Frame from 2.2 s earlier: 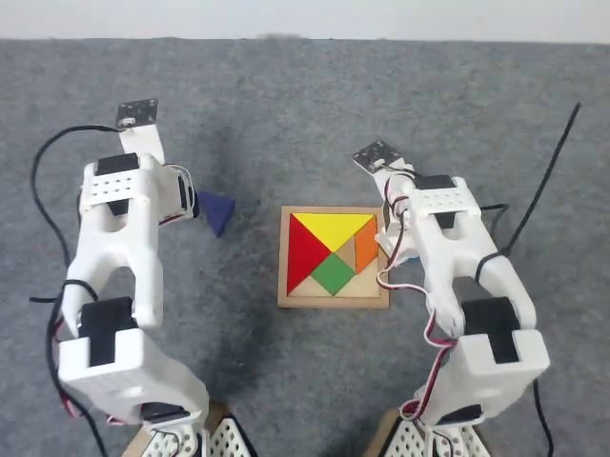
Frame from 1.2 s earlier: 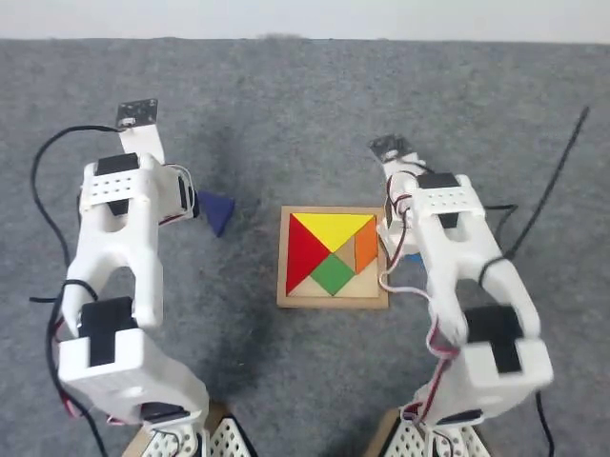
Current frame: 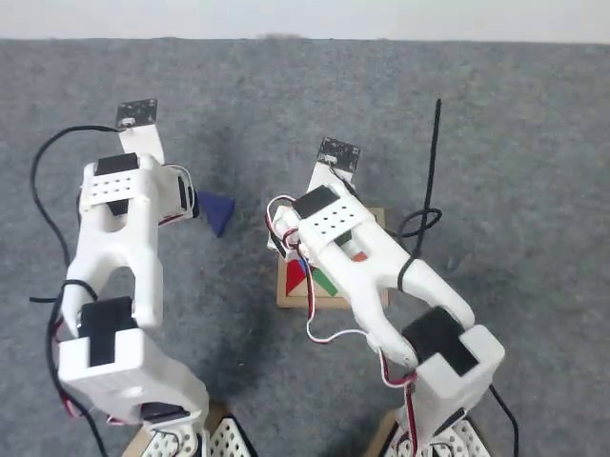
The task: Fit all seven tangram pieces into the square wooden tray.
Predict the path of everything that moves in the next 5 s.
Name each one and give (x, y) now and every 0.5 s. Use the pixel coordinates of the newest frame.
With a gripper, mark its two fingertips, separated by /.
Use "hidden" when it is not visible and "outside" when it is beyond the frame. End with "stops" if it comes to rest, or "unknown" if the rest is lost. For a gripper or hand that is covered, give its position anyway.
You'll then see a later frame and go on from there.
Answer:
light blue triangle piece: (309, 264) (306, 268) (304, 272) (301, 276) (302, 281) (303, 286) (304, 290) (304, 290) (306, 290) (306, 290) hidden
right gripper: (323, 260)/(302, 255) (320, 262)/(300, 262) (317, 264)/(298, 268) (315, 266)/(296, 275) (318, 270)/(299, 280) (321, 274)/(302, 284) (322, 278)/(303, 288) (319, 276)/(301, 288) (321, 276)/(302, 287) (329, 287)/(310, 297) (324, 288)/(306, 300)

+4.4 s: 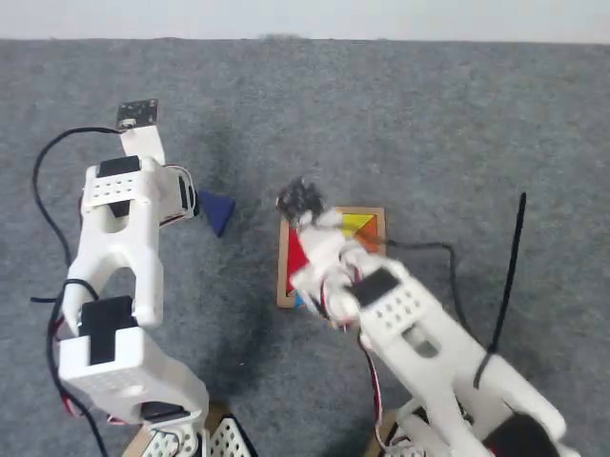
left gripper: (159, 218)/(196, 214) (160, 218)/(198, 214) (162, 217)/(199, 213) (162, 217)/(199, 213) (162, 217)/(199, 213) (162, 217)/(199, 213) (167, 215)/(205, 212) (174, 212)/(212, 210) (192, 207)/(230, 207) (206, 206)/(246, 206) (196, 214)/(234, 213)
right gripper: (330, 287)/(311, 297) (325, 287)/(307, 299) (319, 288)/(303, 301) (315, 280)/(298, 294) (303, 275)/(286, 288) (312, 272)/(295, 284) (351, 274)/(332, 284) (397, 278)/(376, 285) (432, 281)/(409, 287) (441, 283)/(418, 288) (441, 283)/(418, 288)

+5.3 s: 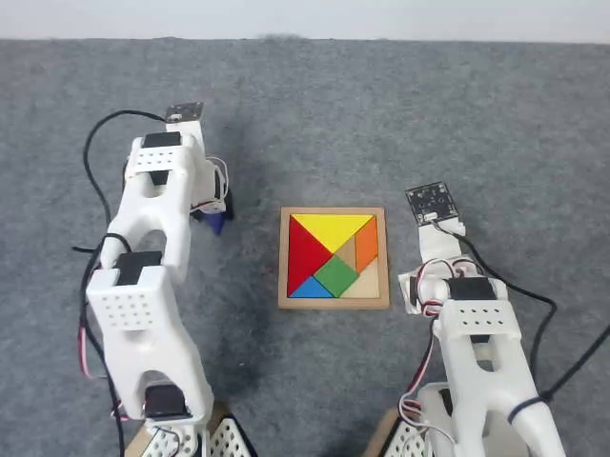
dark purple triangle piece: (214, 210) (209, 214) (203, 219) (197, 228) (191, 238) (186, 246) (176, 245) (161, 244) (200, 242) (298, 239) (327, 255)
left gripper: (195, 219)/(231, 216) (192, 211)/(223, 208) (188, 207)/(217, 205) (185, 216)/(216, 221) (181, 226)/(215, 236) (178, 234)/(214, 249) (168, 233)/(201, 246) (152, 230)/(179, 242) (193, 228)/(215, 241) (292, 225)/(314, 240) (323, 241)/(345, 256)
right gripper: (441, 283)/(418, 288) (441, 283)/(418, 288) (441, 283)/(418, 289) (441, 283)/(418, 289) (441, 283)/(418, 289) (441, 284)/(418, 289) (441, 284)/(418, 289) (441, 284)/(418, 289) (443, 284)/(420, 289) (452, 284)/(430, 288) (461, 284)/(438, 287)

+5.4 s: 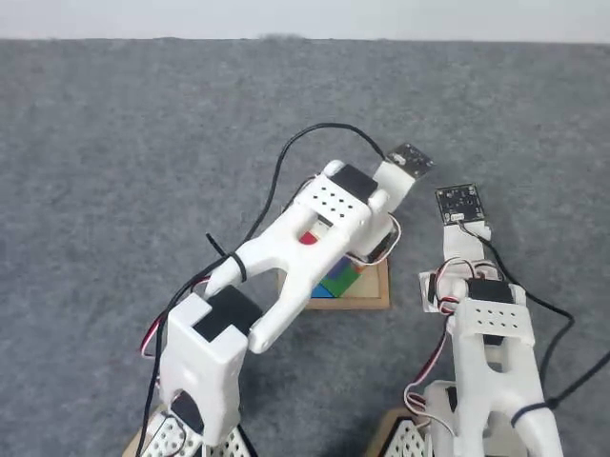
dark purple triangle piece: (334, 264) (336, 266) (348, 268) (353, 266) (358, 273) (364, 285) stops
left gripper: (331, 249)/(352, 265) (333, 251)/(354, 267) (345, 255)/(366, 271) (340, 243)/(363, 258) (342, 247)/(366, 262) (349, 263)/(372, 278) (310, 206)/(334, 219) (226, 228)/(247, 236) (201, 238)/(216, 239) (201, 249)/(212, 250) (206, 269)/(215, 272)
right gripper: (461, 284)/(438, 287) (461, 284)/(438, 287) (463, 285)/(440, 288) (462, 284)/(439, 287) (461, 284)/(438, 287) (461, 284)/(438, 287) (462, 279)/(440, 282) (448, 280)/(430, 286) (438, 288)/(423, 296) (450, 290)/(437, 295) (474, 290)/(461, 292)

